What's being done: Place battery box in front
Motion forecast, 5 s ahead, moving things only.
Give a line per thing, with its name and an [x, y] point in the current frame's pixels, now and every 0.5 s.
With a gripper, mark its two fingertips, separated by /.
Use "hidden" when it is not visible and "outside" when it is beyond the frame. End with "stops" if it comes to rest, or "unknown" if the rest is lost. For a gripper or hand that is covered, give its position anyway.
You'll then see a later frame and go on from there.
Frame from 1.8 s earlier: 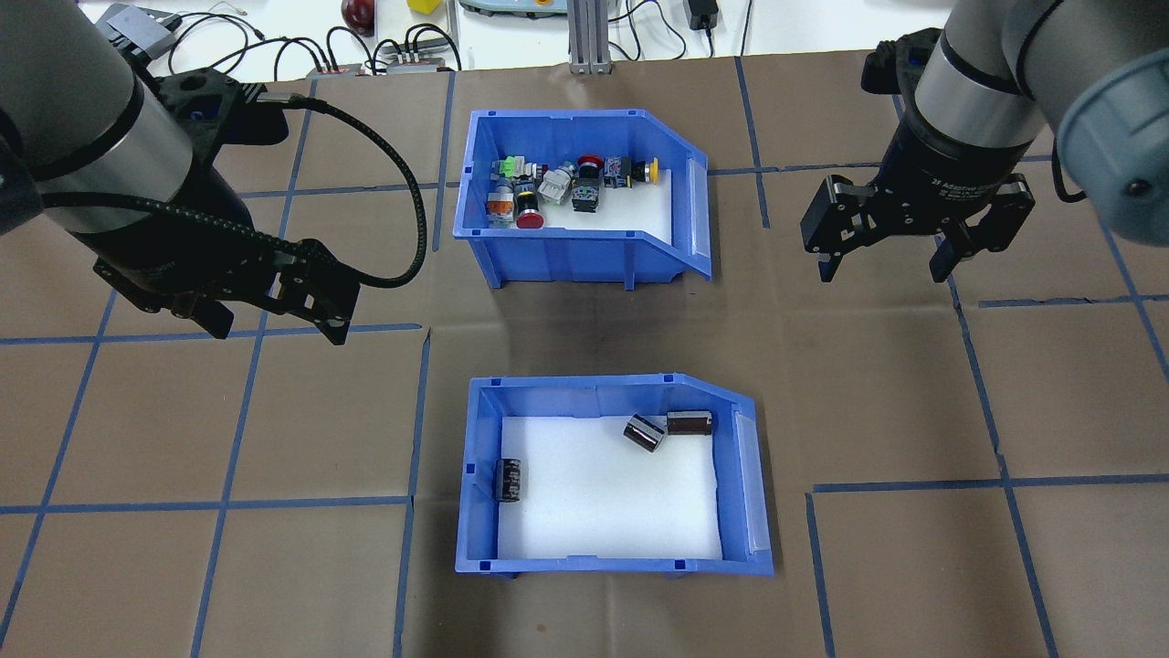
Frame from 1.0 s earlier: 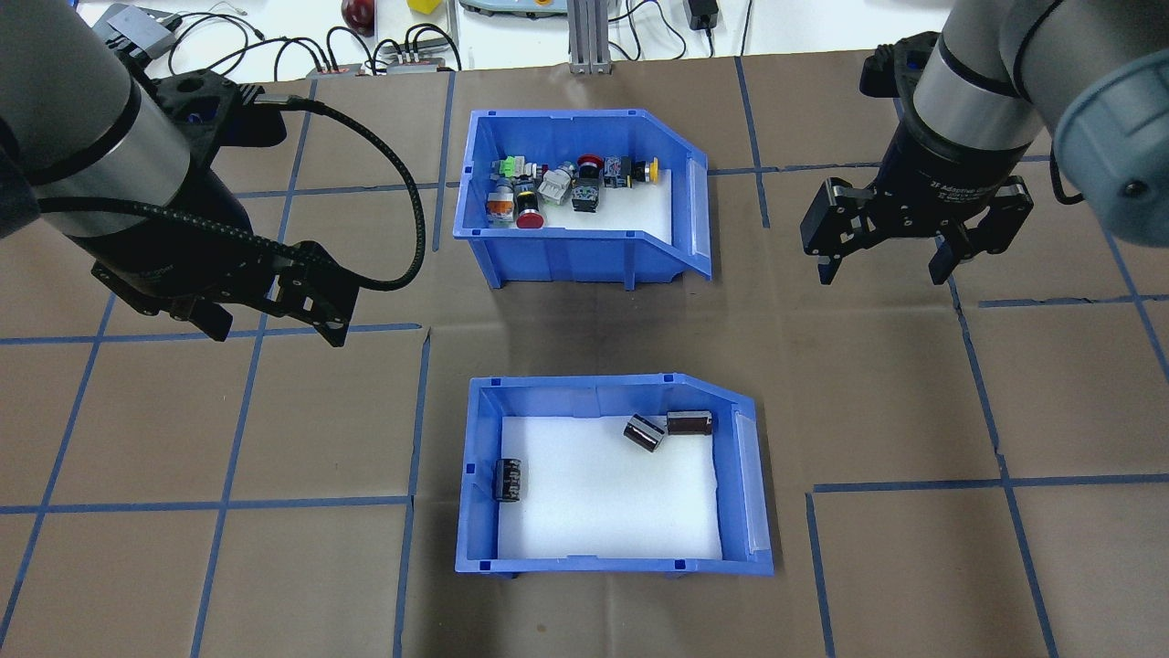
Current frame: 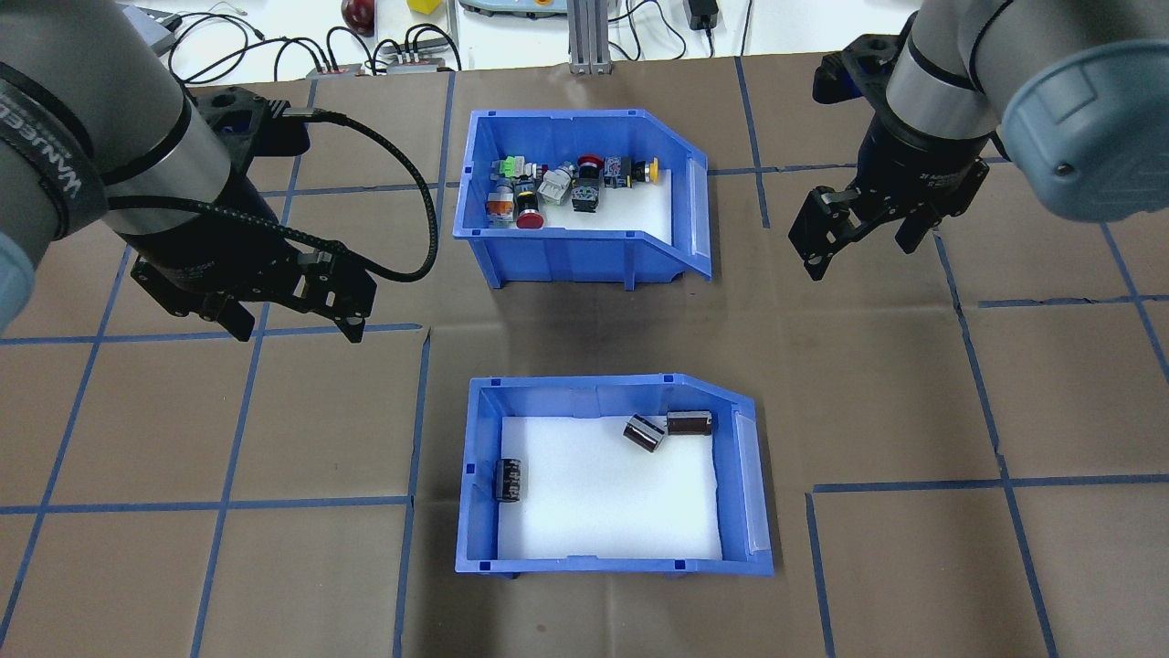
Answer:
blue bin with black batteries: [612, 475] [612, 475] [612, 475] [612, 475] [612, 475] [612, 475] [612, 475] [612, 475] [613, 455] [578, 395] [528, 320]
blue bin with colorful push buttons: [583, 197] [583, 197] [583, 197] [583, 197] [583, 197] [583, 197] [584, 200] [593, 186] [662, 155] [777, 141] [883, 149]
robot's left gripper: [253, 331]/[355, 331] [277, 366]/[368, 312] [394, 435]/[432, 349] [511, 520]/[516, 430] [563, 580]/[555, 487] [575, 595]/[563, 506] [577, 590]/[569, 522] [580, 562]/[580, 559] [585, 550]/[585, 550] [563, 496]/[563, 496] [485, 403]/[485, 402]
robot's right gripper: [815, 271]/[899, 246] [792, 247]/[848, 199] [703, 209]/[738, 151] [611, 209]/[634, 151] [561, 244]/[570, 186] [545, 273]/[549, 237] [553, 262]/[553, 258] [562, 236]/[562, 232] [627, 191]/[627, 187] [751, 180]/[751, 176] [865, 195]/[864, 191]

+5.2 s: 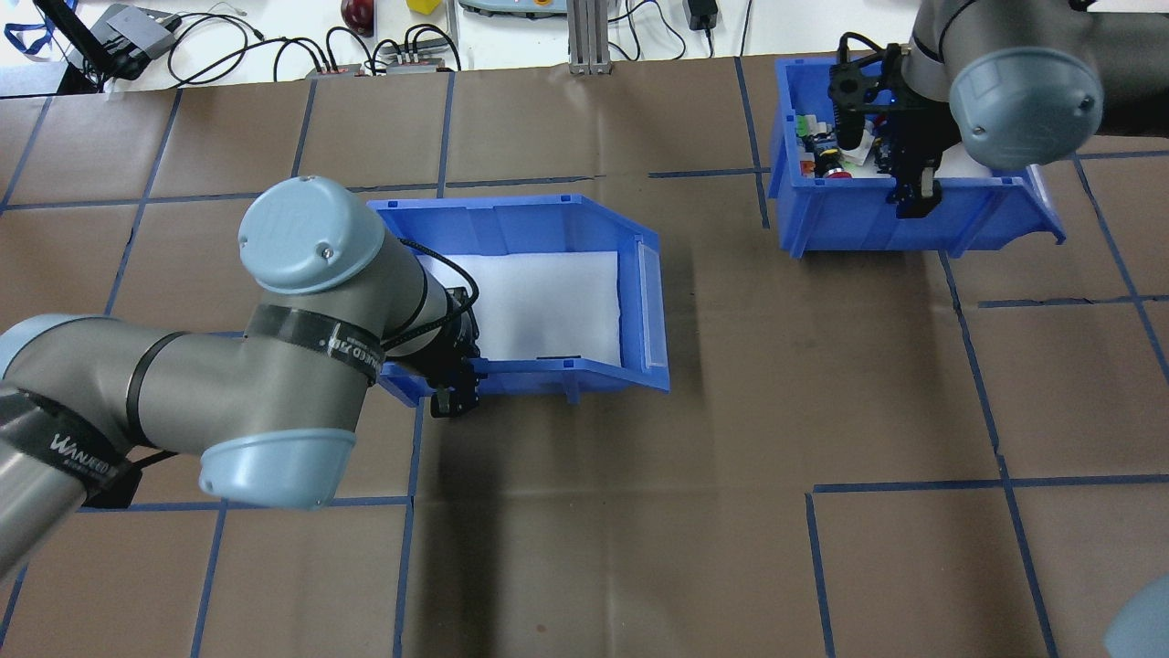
blue bin with black batteries: [515, 296] [553, 228] [587, 192] stops
blue bin with colorful push buttons: [911, 155] [957, 198] [974, 211] [977, 219] [974, 238] [955, 275] [910, 317] [841, 356] [766, 378] [703, 395] [675, 406]
robot's left gripper: [482, 374]/[482, 373] [519, 292]/[519, 290] [561, 251]/[561, 245] [567, 258]/[568, 218] [552, 246]/[554, 188] [473, 243]/[494, 178] [277, 267]/[361, 215] [161, 254]/[271, 250] [128, 263]/[226, 285] [139, 273]/[234, 294] [141, 277]/[237, 297]
robot's right gripper: [895, 205]/[895, 201] [955, 250]/[953, 245] [979, 271]/[977, 266] [980, 276]/[978, 270] [975, 296]/[973, 290] [953, 340]/[951, 333] [890, 393]/[889, 386] [818, 434]/[817, 426] [735, 462]/[735, 454] [662, 483]/[661, 475] [649, 520]/[646, 451]

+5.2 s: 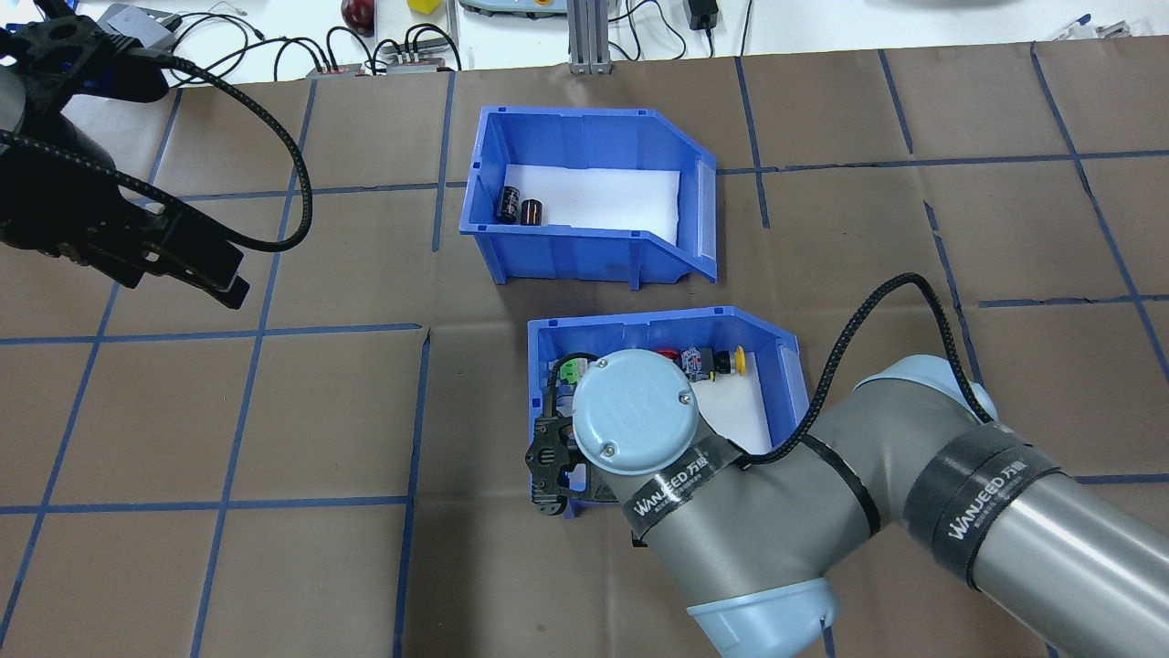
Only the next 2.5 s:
robot's right gripper: [647, 527]/[645, 444] [644, 498]/[643, 414] [661, 430]/[668, 346] [746, 323]/[773, 247] [827, 243]/[905, 201] [832, 219]/[931, 213]

